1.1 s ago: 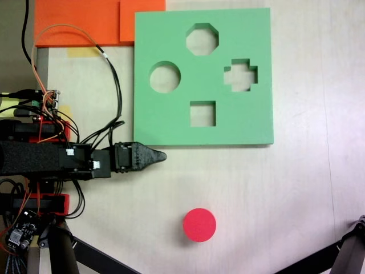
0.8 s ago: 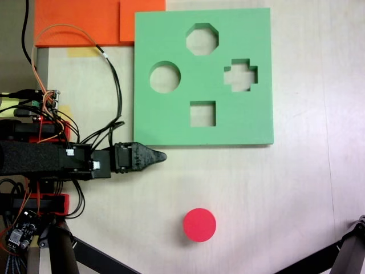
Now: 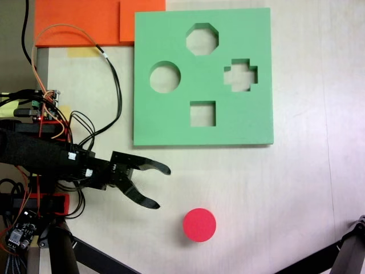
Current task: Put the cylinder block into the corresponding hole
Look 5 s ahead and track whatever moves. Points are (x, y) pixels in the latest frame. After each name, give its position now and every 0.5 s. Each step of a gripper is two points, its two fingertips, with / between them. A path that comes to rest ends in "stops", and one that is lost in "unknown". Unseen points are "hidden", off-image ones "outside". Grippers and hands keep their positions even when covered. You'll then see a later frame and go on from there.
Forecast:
red cylinder block: (199, 224) (199, 224) (199, 224) (199, 225) (197, 231) (191, 201) (182, 145) (173, 90) (165, 73) (165, 67) (163, 73)
black robot gripper: (169, 173)/(159, 207) (172, 172)/(163, 205) (185, 185)/(164, 226) (206, 206)/(181, 244) (214, 219)/(191, 254) (206, 188)/(192, 223) (190, 129)/(192, 165) (173, 69)/(191, 108) (160, 55)/(184, 87) (159, 50)/(185, 81) (155, 55)/(180, 90)

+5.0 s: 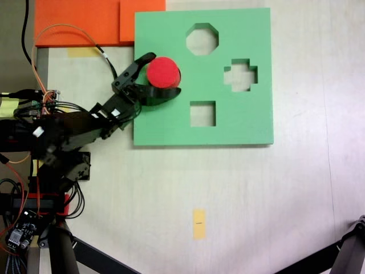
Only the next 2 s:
black robot gripper: (155, 55)/(180, 90) (175, 143)/(176, 142) (168, 178)/(168, 178) (165, 178)/(165, 178) (165, 176)/(165, 176)

